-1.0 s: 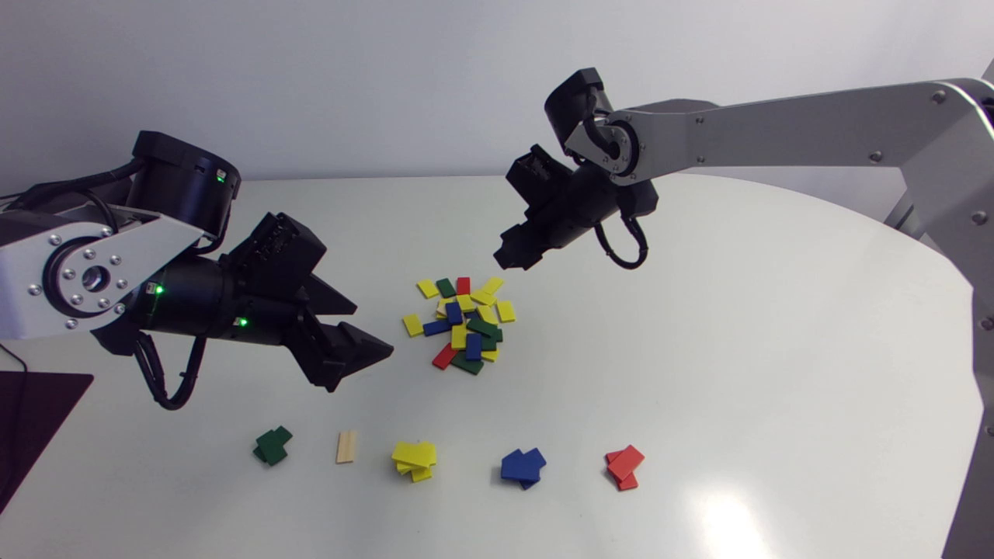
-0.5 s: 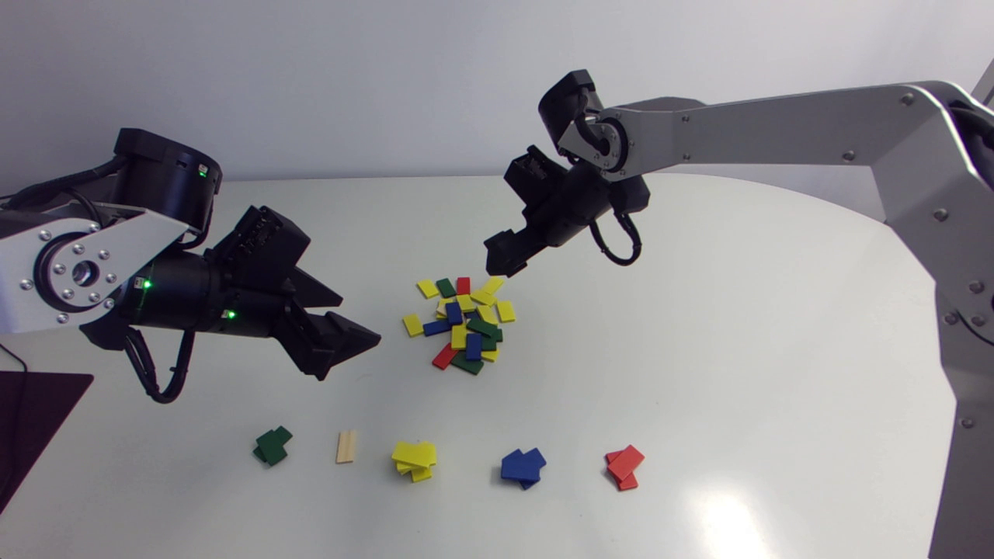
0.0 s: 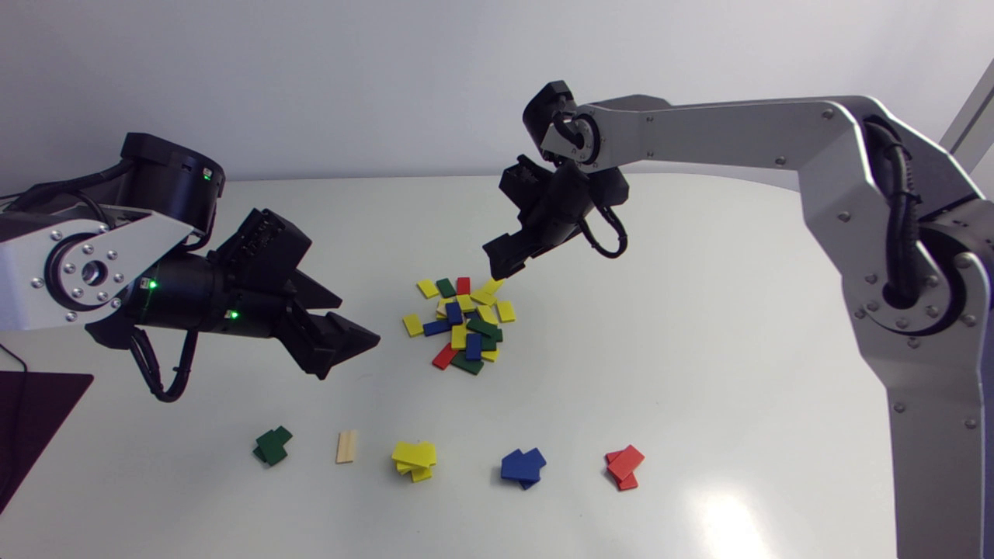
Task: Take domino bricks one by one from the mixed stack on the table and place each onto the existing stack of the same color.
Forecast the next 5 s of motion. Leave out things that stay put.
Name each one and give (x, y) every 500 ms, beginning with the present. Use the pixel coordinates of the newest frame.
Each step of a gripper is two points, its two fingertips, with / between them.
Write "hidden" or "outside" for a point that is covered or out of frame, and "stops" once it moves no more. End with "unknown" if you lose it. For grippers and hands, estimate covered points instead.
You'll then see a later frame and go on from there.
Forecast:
yellow domino brick: (506, 311) (506, 311) (506, 311) (506, 311) (506, 311) (505, 310) (503, 309) (501, 306) (497, 294) (476, 335) (443, 389)
robot's left gripper: (340, 308)/(380, 351) (333, 308)/(373, 348) (332, 309)/(372, 349) (329, 308)/(368, 346) (330, 309)/(369, 347) (330, 309)/(369, 348) (331, 310)/(370, 348) (331, 310)/(370, 348) (331, 312)/(369, 351) (327, 321)/(366, 361) (328, 332)/(367, 373)
robot's right gripper: (493, 283)/(533, 258) (496, 297)/(533, 274) (500, 314)/(535, 290) (493, 326)/(526, 302) (493, 322)/(525, 299) (497, 326)/(524, 306) (506, 325)/(519, 315) (508, 323)/(515, 317) (519, 299)/(527, 292) (493, 362)/(500, 352) (461, 412)/(467, 400)

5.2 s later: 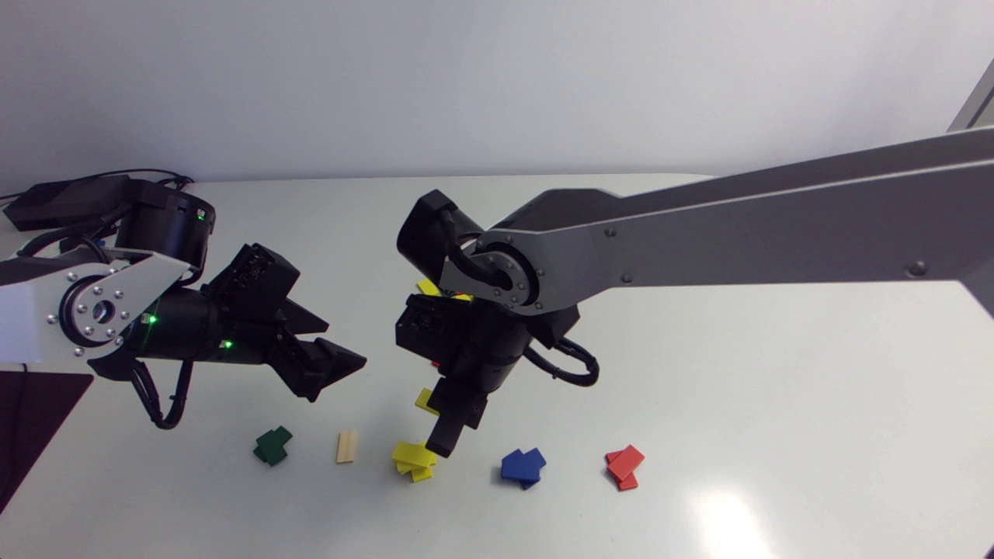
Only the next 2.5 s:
yellow domino brick: (430, 404) (405, 432) (404, 452) stops
robot's right gripper: (449, 423)/(455, 409) (426, 451)/(431, 436) (427, 478)/(432, 463) (420, 469)/(424, 454) stops

